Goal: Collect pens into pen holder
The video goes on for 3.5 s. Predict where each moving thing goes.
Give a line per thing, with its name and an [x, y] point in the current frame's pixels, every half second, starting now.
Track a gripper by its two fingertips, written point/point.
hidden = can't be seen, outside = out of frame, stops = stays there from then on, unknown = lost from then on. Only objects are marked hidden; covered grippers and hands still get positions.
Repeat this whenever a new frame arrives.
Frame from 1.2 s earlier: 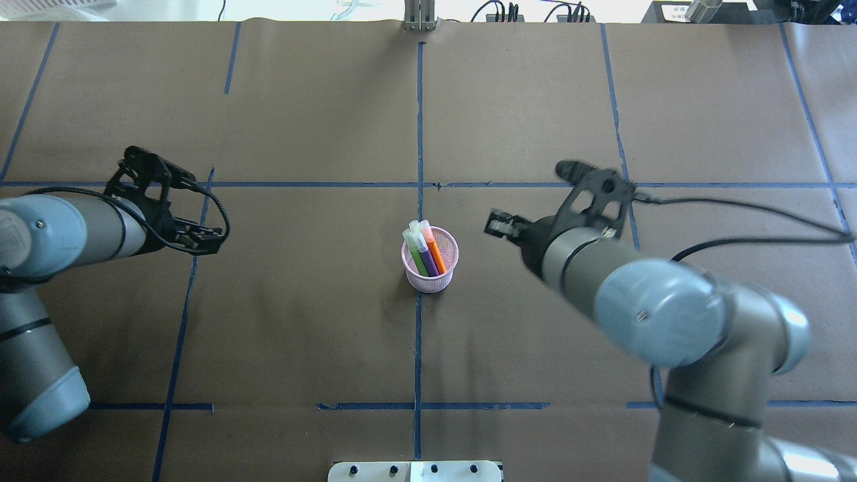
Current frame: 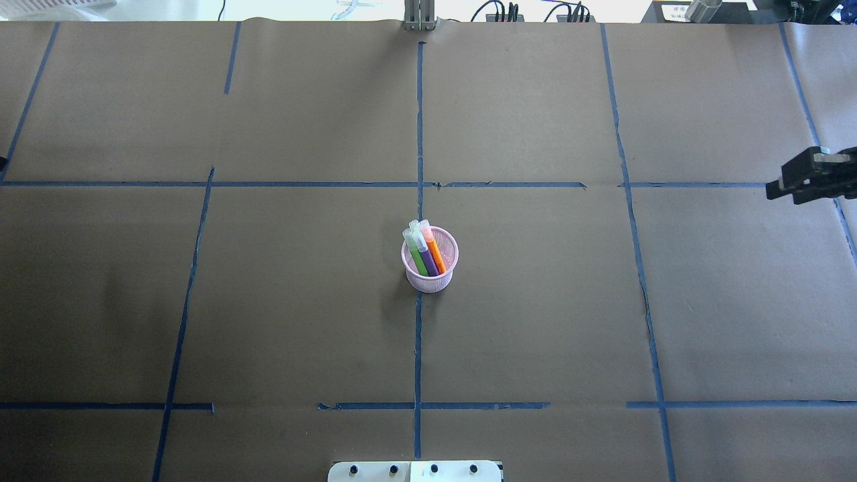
robot's right gripper: [769, 194]/[794, 198] outside outside outside outside outside stops

